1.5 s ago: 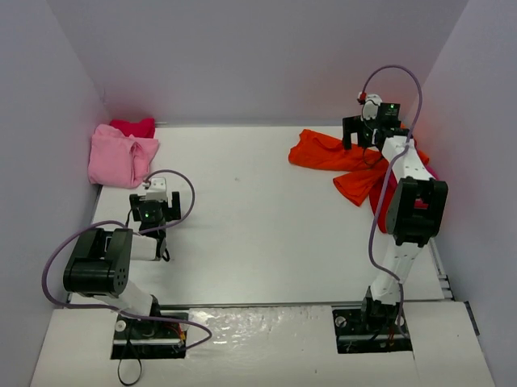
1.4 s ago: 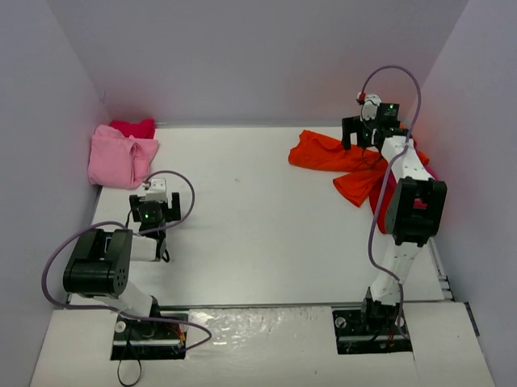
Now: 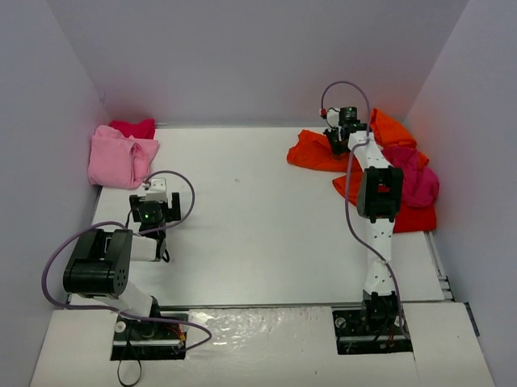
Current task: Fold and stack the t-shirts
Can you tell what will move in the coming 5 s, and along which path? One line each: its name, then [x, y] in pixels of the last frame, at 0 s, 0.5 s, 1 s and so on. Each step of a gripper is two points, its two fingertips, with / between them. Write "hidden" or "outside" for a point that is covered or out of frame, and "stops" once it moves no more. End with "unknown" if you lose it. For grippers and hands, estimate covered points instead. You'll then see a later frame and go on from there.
orange t-shirt: [344, 164] [314, 183] [284, 202] [267, 212] stops
robot's left gripper: [143, 204]/[171, 202] [143, 204]/[171, 202] [143, 204]/[171, 202] [153, 179]/[174, 182] [215, 204]/[223, 218] [222, 228]/[226, 242] [225, 211]/[230, 224] [239, 203]/[243, 214] [244, 213]/[248, 223] [249, 225]/[250, 230] [248, 229]/[248, 231]
robot's right gripper: [333, 153]/[334, 153] [340, 96]/[342, 94] [279, 182]/[287, 158] [286, 207]/[294, 182] [310, 194]/[330, 173] [338, 187]/[364, 172] [328, 192]/[354, 177] [302, 210]/[322, 190] [291, 199]/[310, 181] [285, 203]/[303, 186] [275, 218]/[289, 202]

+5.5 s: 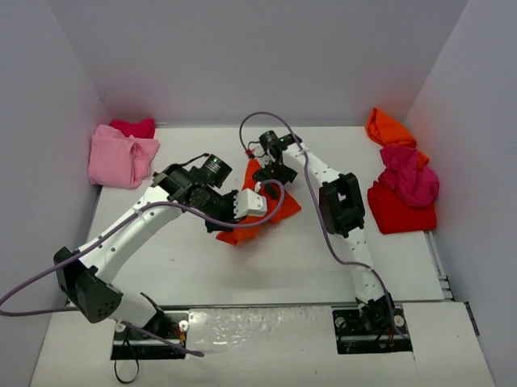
orange t-shirt: [258, 206] [258, 216] [258, 217] [258, 217] [258, 217] [258, 217] [258, 217] [246, 229] stops
robot's left gripper: [230, 231]/[230, 232] [219, 266]/[217, 273] [218, 262]/[215, 278] [229, 260]/[228, 275] [235, 274]/[232, 287] [228, 232]/[230, 245] [250, 214]/[253, 224] [207, 257]/[209, 263] [203, 227]/[206, 236] [223, 189]/[228, 198] [234, 198]/[238, 207]
robot's right gripper: [275, 199]/[291, 183] [292, 184]/[311, 166] [308, 171]/[330, 149] [325, 179]/[348, 160] [326, 186]/[349, 166] [319, 187]/[339, 171] [310, 195]/[329, 179] [299, 200]/[314, 183] [281, 209]/[292, 193] [297, 225]/[298, 223] [299, 201]/[307, 191]

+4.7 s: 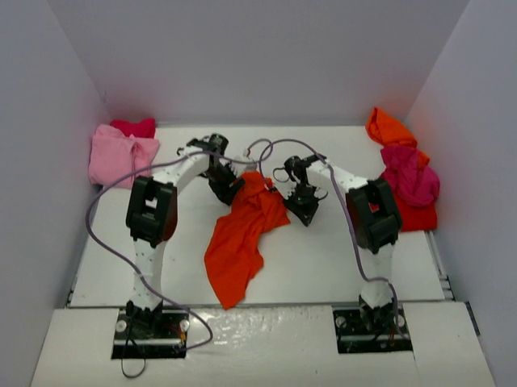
orange t-shirt: [243, 231] [243, 231] [243, 231] [243, 231] [237, 225] [245, 180] [314, 198] [229, 156] [205, 178] [208, 232] [208, 238]
robot's left gripper: [225, 198]/[231, 206] [233, 199]/[238, 208] [217, 220]/[221, 230] [222, 219]/[226, 227] [213, 212]/[213, 213] [289, 193]/[289, 195] [284, 149]/[285, 152] [191, 172]/[192, 173] [199, 196]/[199, 198] [159, 223]/[160, 226] [146, 201]/[158, 219]
robot's right gripper: [305, 226]/[307, 223] [298, 200]/[305, 191] [323, 192]/[332, 183] [319, 190]/[328, 181] [320, 191]/[329, 182] [360, 174]/[372, 167] [386, 163]/[400, 158] [382, 162]/[395, 157] [352, 168]/[362, 162] [317, 186]/[325, 178] [301, 187]/[308, 178]

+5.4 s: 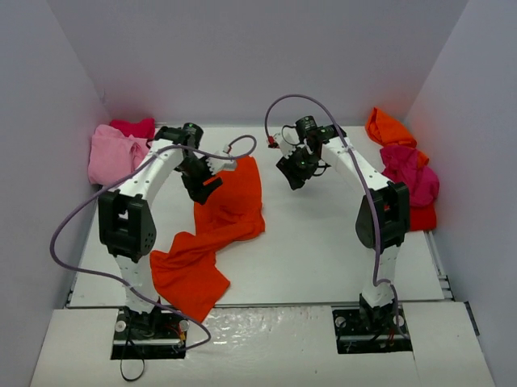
orange t-shirt: [208, 238] [208, 238] [208, 238] [208, 238] [208, 238] [208, 238] [208, 238] [208, 238] [208, 238] [212, 211] [217, 206]
robot's left gripper: [199, 191]/[204, 204] [220, 194]/[223, 208] [223, 196]/[225, 209] [225, 198]/[227, 210] [225, 201]/[227, 213] [226, 203]/[227, 211] [229, 205]/[229, 212] [227, 209]/[228, 216] [227, 209]/[227, 210] [212, 154]/[212, 157] [187, 158]/[188, 165]
robot's right gripper: [293, 189]/[300, 180] [299, 195]/[306, 186] [300, 195]/[307, 186] [301, 195]/[308, 187] [301, 196]/[308, 187] [301, 196]/[308, 188] [301, 198]/[308, 189] [302, 198]/[309, 189] [302, 198]/[309, 190] [301, 198]/[308, 189] [298, 199]/[305, 190]

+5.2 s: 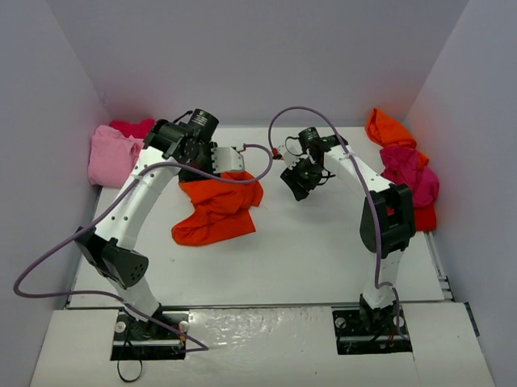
robot's left gripper: [189, 166]/[190, 178] [195, 193]/[202, 202] [191, 192]/[198, 197] [185, 192]/[192, 195] [183, 195]/[189, 197] [187, 193]/[193, 195] [192, 193]/[196, 195] [196, 192]/[198, 193] [201, 190]/[202, 191] [204, 193]/[206, 195] [202, 196]/[204, 197]

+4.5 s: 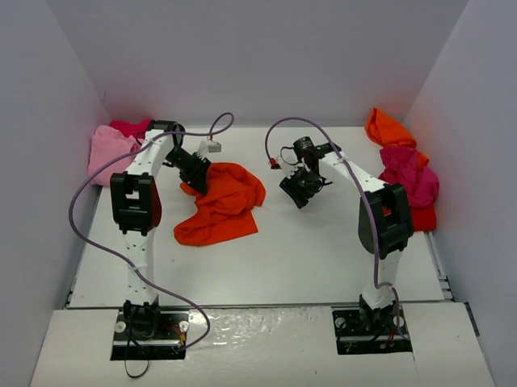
robot's left gripper: [204, 193]/[206, 195] [202, 196]/[204, 198] [199, 198]/[204, 202] [202, 203]/[203, 203] [195, 183]/[196, 184] [188, 162]/[190, 165] [191, 167]/[196, 173] [190, 184]/[196, 189] [190, 188]/[195, 192] [192, 192]/[196, 195] [190, 196]/[193, 198]

